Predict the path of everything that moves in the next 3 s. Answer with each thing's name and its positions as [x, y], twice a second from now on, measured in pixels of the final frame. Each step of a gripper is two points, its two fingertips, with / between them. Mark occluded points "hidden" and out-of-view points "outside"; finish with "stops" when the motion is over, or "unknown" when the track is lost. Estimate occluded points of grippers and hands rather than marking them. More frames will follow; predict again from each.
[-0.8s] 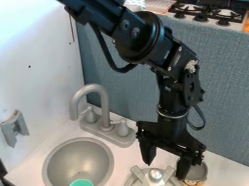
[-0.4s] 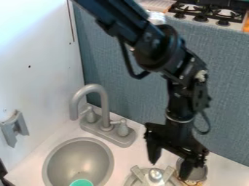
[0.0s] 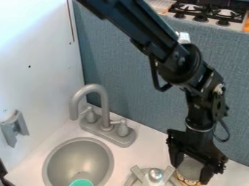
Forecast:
patterned can with gray lid: [191, 173] [191, 172] [191, 172] [191, 171] [191, 171] [183, 164] [174, 155]
black robot gripper: [175, 168]/[203, 184] [189, 172]/[216, 185] [202, 176]/[229, 185] [208, 181]/[235, 185] [209, 185]/[236, 185] [195, 182]/[220, 185] [178, 173]/[202, 184]

